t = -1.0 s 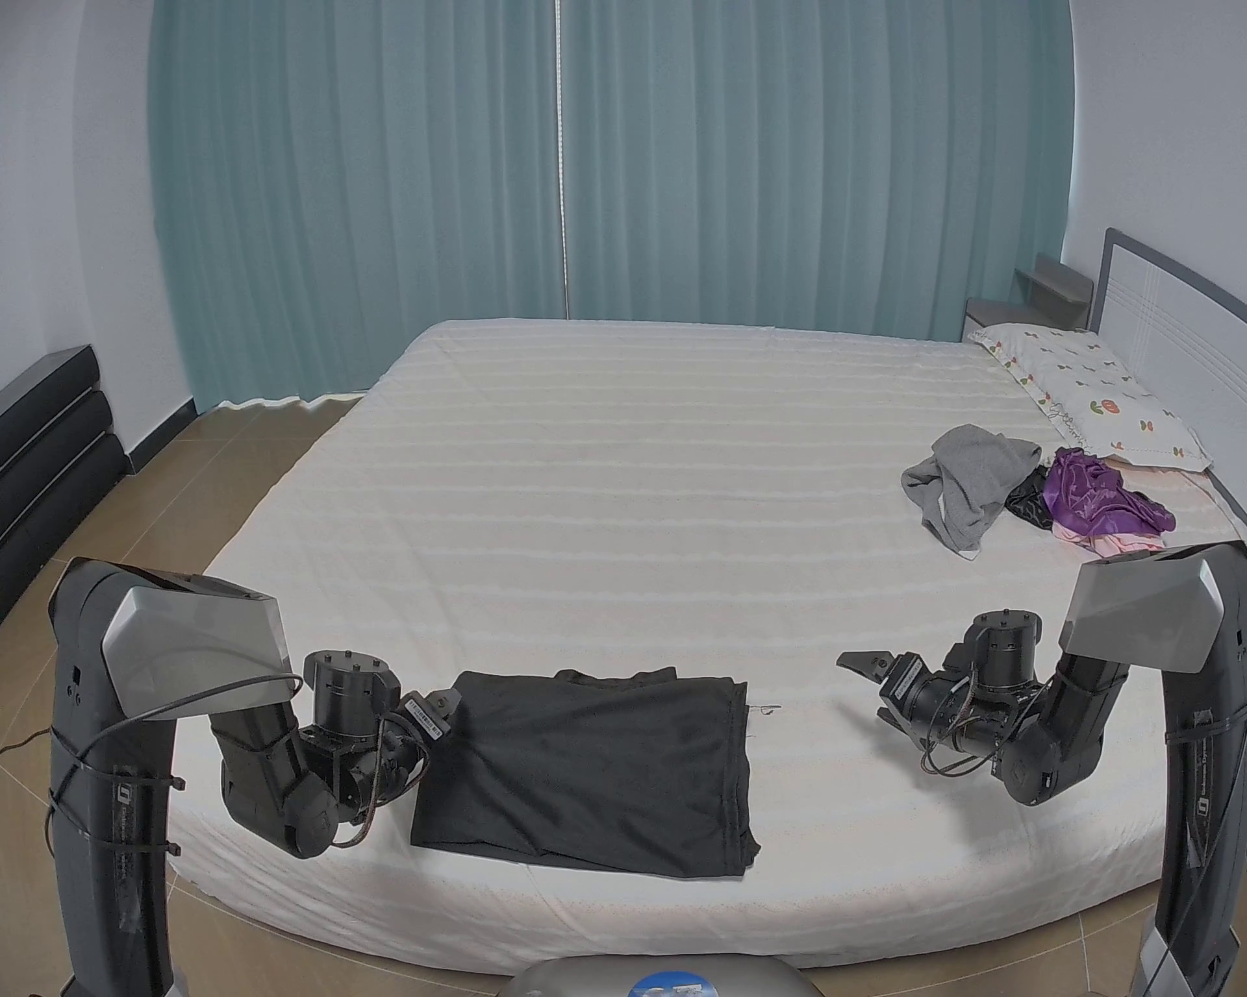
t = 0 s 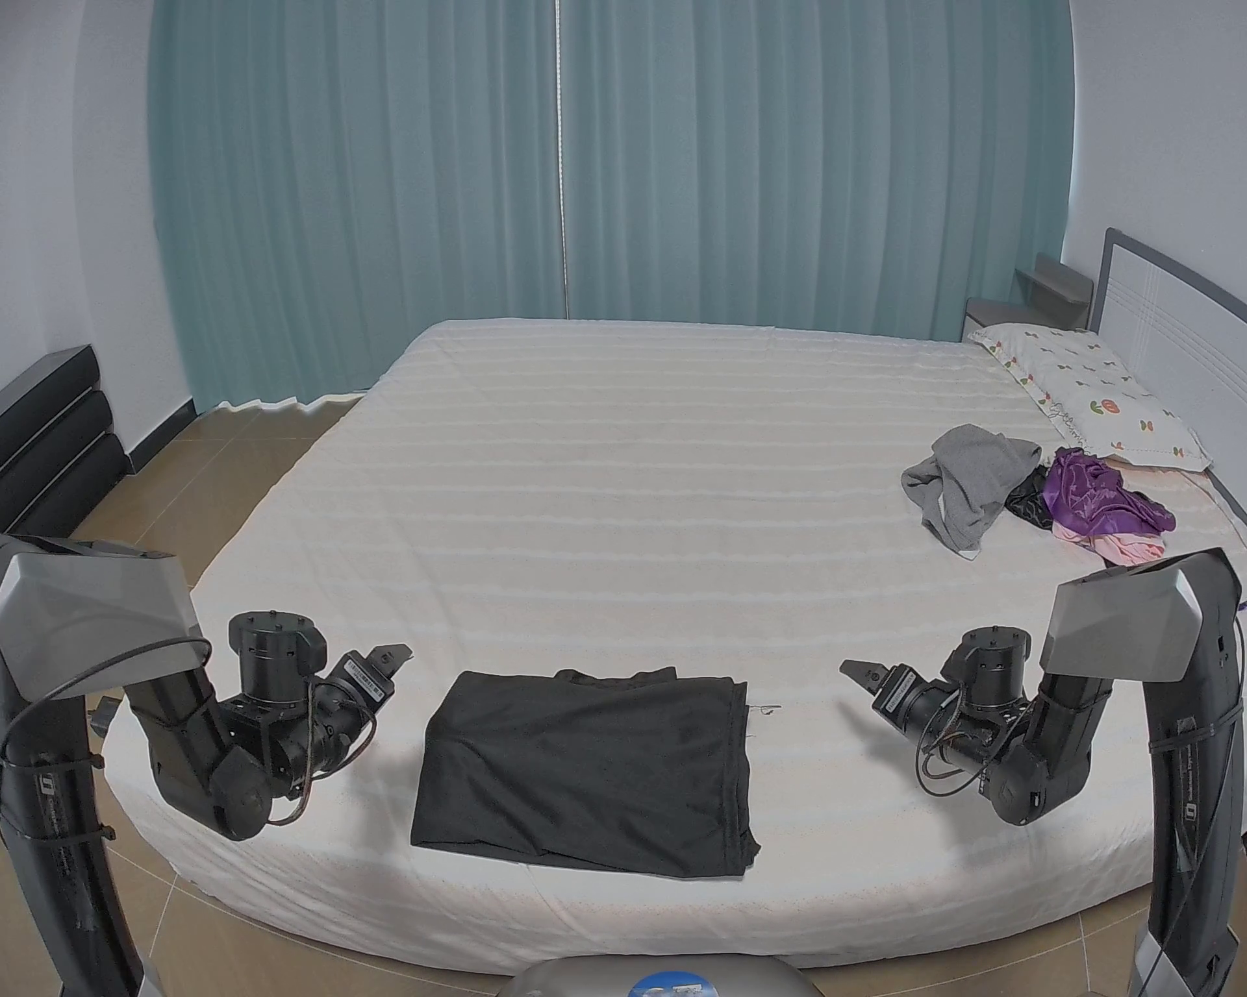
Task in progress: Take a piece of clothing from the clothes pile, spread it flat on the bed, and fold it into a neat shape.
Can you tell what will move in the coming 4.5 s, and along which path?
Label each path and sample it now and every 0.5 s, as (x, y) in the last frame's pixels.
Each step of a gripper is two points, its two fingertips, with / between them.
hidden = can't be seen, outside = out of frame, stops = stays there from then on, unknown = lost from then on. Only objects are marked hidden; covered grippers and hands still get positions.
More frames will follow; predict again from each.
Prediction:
robot's left gripper: (354, 715)/(404, 654) (301, 630)/(366, 571) (173, 536)/(264, 501) (53, 550)/(153, 544) outside/(53, 651) outside outside/(66, 814) (67, 822)/(154, 886) (46, 823)/(128, 861) unknown
robot's right gripper: (845, 667)/(893, 709) (919, 603)/(977, 639) (1067, 626)/(1126, 629) (1144, 787)/(1214, 739) (1222, 794)/outside (1202, 809)/outside (1175, 835)/outside (1170, 840)/(1236, 795) (1169, 840)/(1237, 792) unknown

